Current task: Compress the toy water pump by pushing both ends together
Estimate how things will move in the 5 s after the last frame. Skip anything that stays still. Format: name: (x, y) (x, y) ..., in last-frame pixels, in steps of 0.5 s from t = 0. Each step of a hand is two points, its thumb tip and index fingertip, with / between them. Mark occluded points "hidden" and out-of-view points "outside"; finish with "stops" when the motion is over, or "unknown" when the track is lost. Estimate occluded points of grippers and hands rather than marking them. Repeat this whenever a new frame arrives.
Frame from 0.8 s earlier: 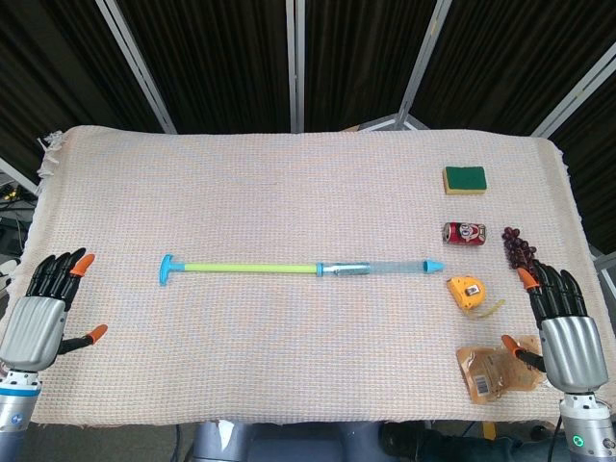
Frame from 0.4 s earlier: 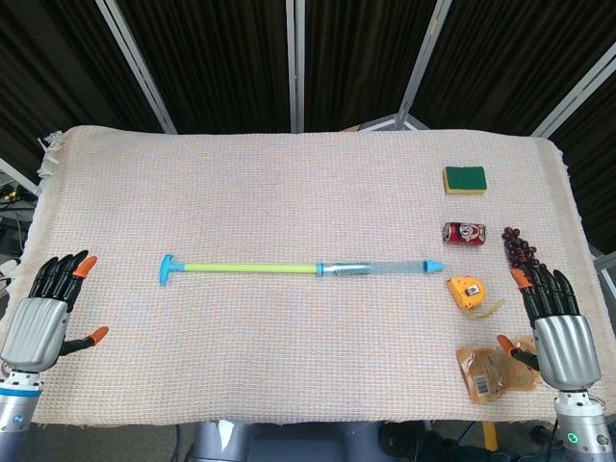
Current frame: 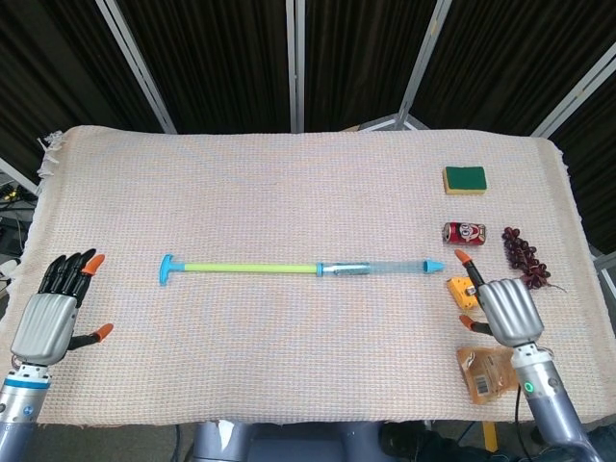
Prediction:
left hand: (112, 325)/(103, 256) (113, 321)/(106, 254) (113, 320)/(106, 253) (113, 320)/(107, 253) (117, 317)/(114, 251) (145, 286)/(149, 249) (161, 275)/(169, 251) (172, 276)/(179, 256) (181, 277)/(187, 261) (186, 275)/(190, 260) (197, 272)/(201, 258)
right hand: (461, 317)/(456, 251) (416, 286)/(408, 246) (404, 277)/(397, 249) (403, 274)/(398, 253) (405, 274)/(401, 256) (404, 276)/(401, 260) (406, 279)/(402, 263) (406, 279)/(402, 263) (405, 279)/(402, 263) (400, 280)/(396, 263) (387, 281)/(382, 263)

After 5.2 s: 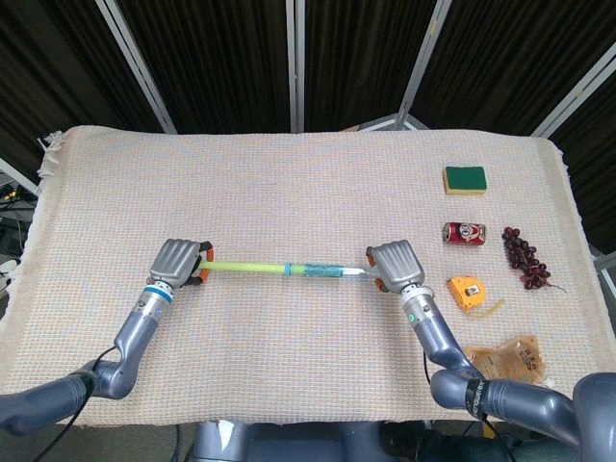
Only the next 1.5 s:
left hand: (206, 271)/(211, 258) (227, 272)/(231, 261) (244, 276)/(249, 265) (235, 276)/(242, 238)
right hand: (377, 281)/(372, 264) (358, 282)/(351, 265) (346, 283)/(339, 266) (359, 288)/(344, 242)

